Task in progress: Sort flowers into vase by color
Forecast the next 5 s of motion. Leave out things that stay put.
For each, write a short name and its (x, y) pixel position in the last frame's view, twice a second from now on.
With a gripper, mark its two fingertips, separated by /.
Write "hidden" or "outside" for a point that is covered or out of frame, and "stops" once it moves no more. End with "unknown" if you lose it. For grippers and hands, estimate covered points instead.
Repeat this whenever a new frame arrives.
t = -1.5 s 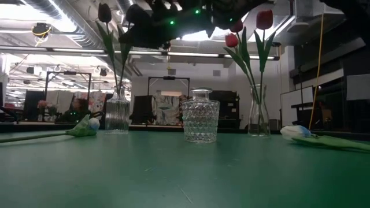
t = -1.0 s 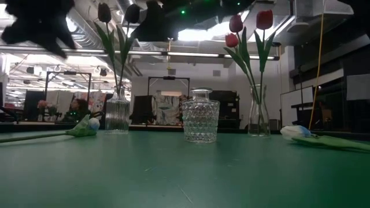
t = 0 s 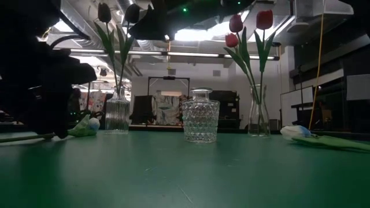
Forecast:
blue and white tulip: (62, 132) (62, 90) (61, 47) hidden hidden hidden hidden hidden hidden hidden (202, 9)
robot's left gripper: (52, 140)/(64, 139) (59, 134)/(60, 134) (111, 48)/(111, 48) outside outside outside outside outside outside outside outside
robot's right gripper: (130, 33)/(136, 38) (133, 22)/(138, 29) outside outside outside outside outside outside outside outside outside

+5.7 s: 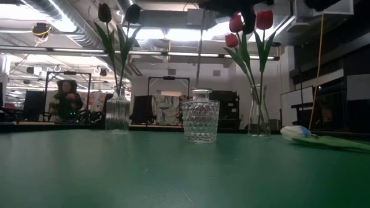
blue and white tulip: (202, 23) (201, 20) (203, 25) (207, 33) (210, 41) (205, 49) (179, 53) (178, 56) stops
robot's right gripper: (198, 5)/(198, 5) (196, 11)/(196, 11) (196, 1)/(197, 1) (198, 20)/(199, 21) (203, 33)/(205, 36) (194, 37)/(199, 43) (194, 39)/(202, 49) (249, 46)/(252, 58) (285, 88)/(297, 93) (291, 112)/(306, 114) (292, 133)/(307, 136)

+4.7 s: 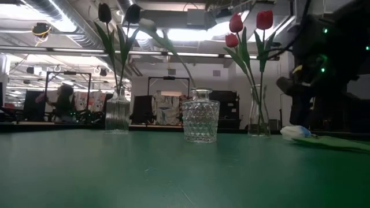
blue and white tulip: hidden hidden (304, 122) (304, 102) (301, 56) (292, 20) hidden hidden hidden hidden hidden
red tulip: (263, 59) (262, 60) (262, 60) (262, 60) (253, 61) (259, 60) stops
robot's right gripper: (290, 122)/(305, 125) (294, 139)/(308, 141) (292, 134)/(293, 134) (292, 105)/(292, 105) (295, 58)/(295, 58) (283, 4)/(283, 4) outside outside outside outside outside

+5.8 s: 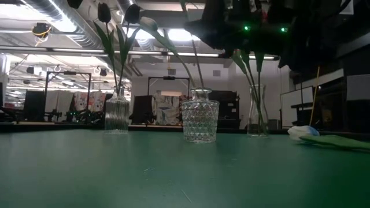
blue and white tulip: (191, 34) (193, 36) (186, 46) (182, 48) (177, 49) stops
robot's right gripper: (184, 27)/(184, 27) (187, 37)/(187, 37) (183, 55)/(185, 57) (181, 53)/(186, 59) outside/(183, 11) outside outside outside (351, 123)/(351, 130) outside outside

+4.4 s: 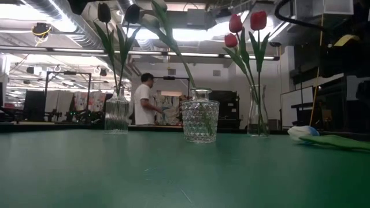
blue and white tulip: (332, 140) (332, 140) (329, 140) (319, 130) (297, 101) (275, 52) (265, 32) (251, 21) (220, 14) (208, 19) (214, 23)
black tulip: hidden hidden hidden hidden (317, 110) (317, 129) (317, 142) stops
robot's left gripper: outside outside (122, 3)/outside stops
robot's right gripper: outside outside outside outside (286, 99)/(286, 100) (261, 43)/(261, 43) (262, 16)/(262, 16) outside outside outside outside

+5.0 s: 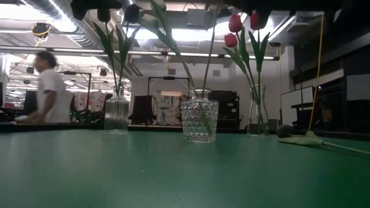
blue and white tulip: (214, 23) (211, 30) (212, 38) (217, 39) (222, 40) stops
black tulip: (317, 142) (317, 142) (317, 142) (317, 142) (317, 142) (317, 142) (317, 142) (317, 142) (315, 141) (303, 137) (286, 114)
robot's left gripper: (121, 5)/outside (121, 6)/outside (121, 6)/outside (121, 6)/outside (121, 5)/outside (121, 6)/outside (119, 11)/outside stops
robot's right gripper: outside (209, 15)/(209, 16) (207, 34)/(209, 38) (206, 23)/(210, 33) (232, 28)/(232, 39) (281, 41)/(277, 61) (318, 82)/(326, 97) (323, 126)/(332, 134) (319, 150)/(331, 154) (326, 155)/(327, 155) (291, 118)/(291, 119)

